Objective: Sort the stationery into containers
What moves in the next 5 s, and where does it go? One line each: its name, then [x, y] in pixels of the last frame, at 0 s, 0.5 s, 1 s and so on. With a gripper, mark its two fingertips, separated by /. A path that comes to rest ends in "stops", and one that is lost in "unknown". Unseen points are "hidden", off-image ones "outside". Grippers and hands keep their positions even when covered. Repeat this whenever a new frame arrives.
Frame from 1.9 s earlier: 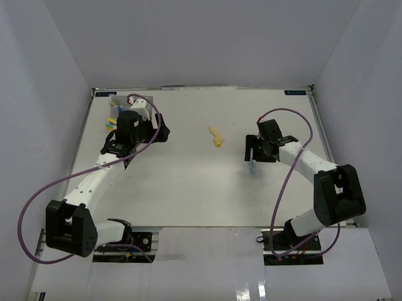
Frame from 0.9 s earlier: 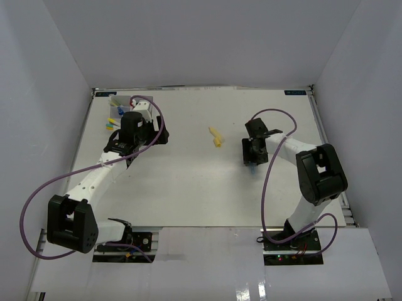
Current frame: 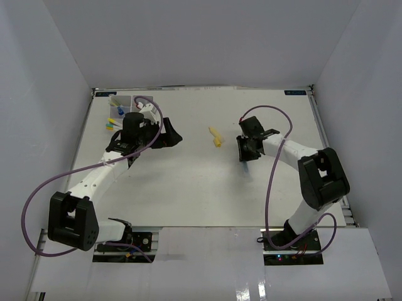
blue highlighter body: [245, 164] [235, 150] [224, 135] [217, 126] [216, 127] [217, 127] [205, 137] [187, 136] [183, 136] stops
robot's left gripper: [166, 139]/[182, 138] [193, 140]/[206, 145] [204, 136]/[218, 143] [212, 131]/[224, 137] [220, 133]/[226, 137] [221, 134]/[223, 135] [209, 145]/[211, 147] [187, 144]/[190, 145] stops
robot's right gripper: [241, 160]/[245, 159] [219, 123]/[223, 122] [215, 123]/[219, 121] [213, 123]/[217, 121] [212, 124]/[216, 122] [212, 124]/[217, 122] [220, 126]/[239, 123] [248, 124]/[268, 127] [247, 135]/[264, 140] [252, 141]/[264, 147] [253, 143]/[261, 147]

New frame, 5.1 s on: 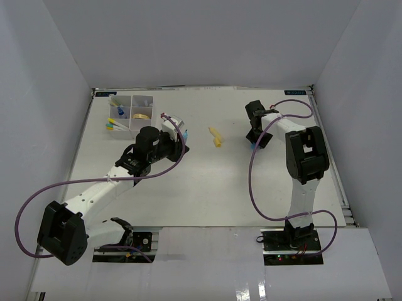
blue highlighter body: [185, 139] [186, 140] [194, 144] [198, 145] [196, 138] [194, 136] [194, 135] [193, 135] [193, 135] [191, 138] [190, 140]
blue highlighter cap: [254, 145] [255, 146] hidden [215, 117] [204, 121] [202, 118] [197, 119] [197, 121] [196, 124] [194, 127] [193, 129]
robot's left gripper: [187, 147]/[189, 148] [188, 147]/[190, 149] [199, 152]/[200, 155] [207, 150]/[208, 153] [201, 144]/[203, 147] [200, 143]/[202, 145] [199, 142]/[201, 144] [199, 141]/[201, 144] [199, 142]/[201, 144] [197, 144]/[199, 146] [196, 145]/[198, 147]
robot's right gripper: [254, 143]/[261, 147] [256, 144]/[259, 147] [234, 123]/[239, 123] [218, 110]/[222, 109] [200, 119]/[205, 117] [199, 115]/[204, 114] [194, 116]/[199, 114] [193, 117]/[198, 116] [193, 121]/[198, 120] [191, 125]/[196, 124] [189, 126]/[194, 125]

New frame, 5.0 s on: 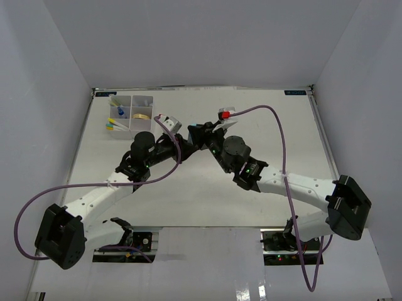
blue highlighter body: [190, 140] [187, 142] [184, 143] [183, 144] [182, 144] [181, 144] [183, 142] [184, 149] [183, 152] [183, 149] [182, 144]
blue highlighter cap: [193, 129] [189, 132] [186, 134] [185, 135] [183, 136] [183, 135] [185, 132] [185, 140] [184, 143] [184, 140] [183, 136]
robot's left gripper: [196, 145]/[198, 147] [191, 146]/[193, 148] [189, 148]/[191, 150] [185, 150]/[187, 152] [184, 151]/[186, 152] [187, 150]/[189, 151] [189, 146]/[191, 147] [189, 155]/[191, 157] [188, 156]/[190, 158] [189, 156]/[191, 158] [188, 149]/[190, 151]
robot's right gripper: [189, 126]/[194, 125] [184, 129]/[189, 128] [182, 132]/[187, 131] [179, 134]/[184, 133] [177, 136]/[182, 135] [180, 136]/[185, 135] [182, 132]/[186, 131] [182, 140]/[187, 139] [182, 142]/[187, 141] [183, 142]/[188, 141] [184, 147]/[192, 145]

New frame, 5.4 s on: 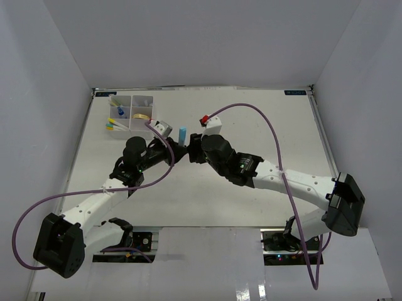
blue highlighter body: [182, 140] [180, 134] [187, 141] [193, 148] [194, 149] [195, 149] [197, 150] [199, 151] [208, 149] stops
blue highlighter cap: [182, 132] [180, 126] [188, 134] [195, 142] [196, 142] [197, 143] [199, 143] [201, 143] [209, 141] stops
robot's left gripper: [187, 147]/[190, 149] [186, 140]/[188, 142] [192, 146]/[194, 149] [198, 155]/[198, 158] [199, 158]/[200, 161] [201, 158]/[201, 161] [201, 159]/[201, 162] [201, 155]/[201, 171] [196, 138]/[201, 151] [206, 128]/[216, 135] [206, 128]/[219, 133]
robot's right gripper: [187, 148]/[198, 145] [205, 149]/[222, 144] [202, 154]/[218, 144] [197, 152]/[208, 140] [193, 154]/[199, 144] [191, 154]/[196, 146] [191, 153]/[192, 150] [198, 150]/[200, 147] [209, 155]/[210, 152] [208, 152]/[210, 150] [208, 147]/[210, 145]

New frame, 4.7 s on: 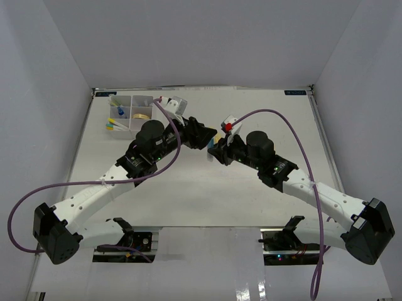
blue highlighter body: [210, 150] [210, 149] [209, 148] [192, 136] [158, 124] hidden hidden hidden hidden [148, 124] [148, 124]
blue highlighter cap: [211, 142] hidden hidden hidden hidden hidden hidden hidden hidden [149, 120] [149, 120]
robot's left gripper: [205, 125]/[217, 130] [209, 130]/[220, 134] [212, 131]/[217, 133] [196, 123]/[202, 125] [141, 105]/[147, 105] [132, 105]/[138, 105] [133, 103]/[138, 102] [131, 109]/[144, 107] [131, 111]/[150, 108] [138, 133]/[156, 131] [141, 135]/[158, 133]
robot's right gripper: [208, 149]/[210, 147] [207, 147]/[210, 145] [207, 146]/[210, 144] [208, 155]/[223, 142] [216, 162]/[232, 150] [220, 164]/[235, 153] [219, 166]/[235, 154] [219, 166]/[235, 154] [223, 155]/[241, 146] [217, 134]/[229, 128] [211, 135]/[220, 129]

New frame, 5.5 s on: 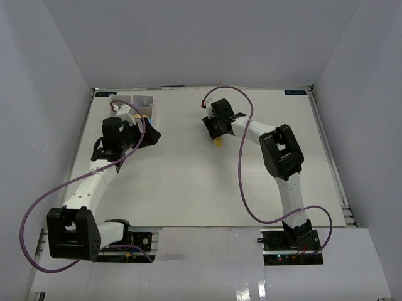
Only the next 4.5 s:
yellow highlighter body: [216, 134] [219, 131] [215, 133] [211, 136] [213, 134] [214, 135] [214, 134] [214, 134] [213, 138] [204, 143]
robot's left gripper: [143, 136]/[160, 134] [145, 137]/[161, 135] [160, 136]/[175, 137] [191, 144]/[205, 148] [201, 148]/[214, 150] [211, 147]/[220, 148] [214, 144]/[221, 145] [214, 142]/[220, 142] [215, 146]/[218, 146] [205, 150]/[208, 151]
robot's right gripper: [211, 135]/[217, 131] [215, 132]/[219, 130] [221, 122]/[225, 120] [207, 134]/[211, 132] [210, 134]/[214, 132] [211, 134]/[216, 133] [211, 133]/[216, 133] [211, 133]/[216, 132] [211, 137]/[216, 136] [218, 140]/[238, 137]

